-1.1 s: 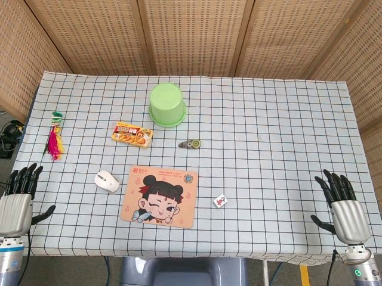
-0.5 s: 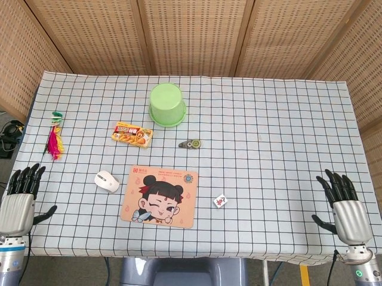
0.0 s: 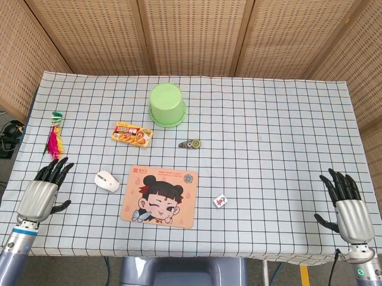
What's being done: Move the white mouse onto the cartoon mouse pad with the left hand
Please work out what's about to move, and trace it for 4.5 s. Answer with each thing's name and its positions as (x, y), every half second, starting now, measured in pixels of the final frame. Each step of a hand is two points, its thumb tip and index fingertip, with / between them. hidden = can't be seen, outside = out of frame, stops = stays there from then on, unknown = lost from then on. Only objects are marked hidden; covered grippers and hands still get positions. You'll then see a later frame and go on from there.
white computer mouse: (107, 182) (107, 182) (107, 182) (107, 181) (113, 178) (128, 177) (155, 189) (158, 199) (162, 199) (164, 200)
left robot hand: (70, 201)/(73, 164) (82, 194)/(97, 165) (95, 192)/(113, 170) (102, 193)/(118, 172) (110, 187)/(122, 170) (126, 183)/(141, 173) (152, 196)/(166, 188) (154, 206)/(168, 201) (155, 207)/(170, 203) (158, 206)/(176, 201)
right robot hand: (315, 215)/(321, 176) (317, 213)/(323, 175) (318, 213)/(324, 174) (319, 213)/(326, 173) (320, 212)/(328, 173) (327, 208)/(337, 169) (335, 206)/(349, 167) stops

